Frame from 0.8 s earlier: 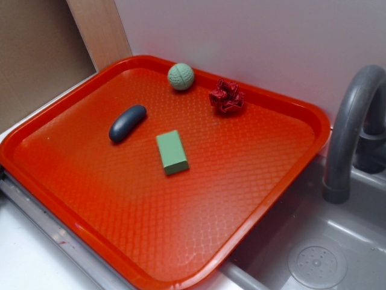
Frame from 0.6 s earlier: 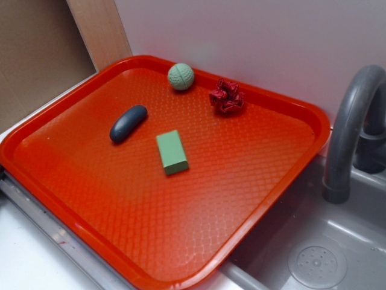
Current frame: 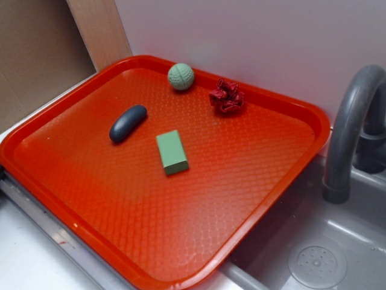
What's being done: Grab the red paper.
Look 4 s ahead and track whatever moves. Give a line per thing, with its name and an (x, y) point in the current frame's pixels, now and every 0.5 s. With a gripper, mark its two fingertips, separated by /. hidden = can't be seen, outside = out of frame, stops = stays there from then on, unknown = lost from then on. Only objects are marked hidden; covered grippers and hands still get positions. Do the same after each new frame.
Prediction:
crumpled red paper: (227, 96) (227, 96) (227, 96) (227, 96) (230, 95) (233, 94) (223, 96) (199, 93) (162, 73)
robot's right gripper: outside (37, 51)/(79, 41) (125, 72)/(162, 50) (179, 99)/(214, 75) (209, 108)/(244, 85) (217, 102)/(250, 79) (220, 97)/(241, 87) (190, 97)/(211, 94) (124, 58)/(144, 59)

